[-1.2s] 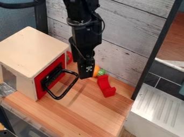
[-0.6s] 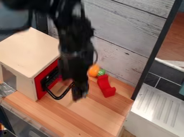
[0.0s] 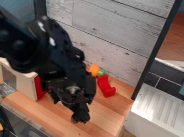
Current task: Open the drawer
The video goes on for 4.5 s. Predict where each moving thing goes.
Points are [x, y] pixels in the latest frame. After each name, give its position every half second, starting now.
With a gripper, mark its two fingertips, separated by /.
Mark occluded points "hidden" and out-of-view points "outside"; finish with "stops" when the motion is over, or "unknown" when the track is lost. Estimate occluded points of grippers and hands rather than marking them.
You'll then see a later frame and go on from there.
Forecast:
red-fronted wooden drawer: [34, 69] [34, 69] [34, 69] [34, 69] [40, 72] [52, 79] [61, 83] [66, 85] [64, 85] [63, 85]
black robot gripper: [74, 122]/[55, 103] [79, 102]/[61, 86] [78, 101]/[62, 88] [77, 100]/[64, 89] [79, 101]/[72, 95] [92, 110]/[87, 105] [102, 114]/[96, 110] [110, 114]/[102, 109] [114, 106]/[95, 98] [117, 99]/[89, 88]

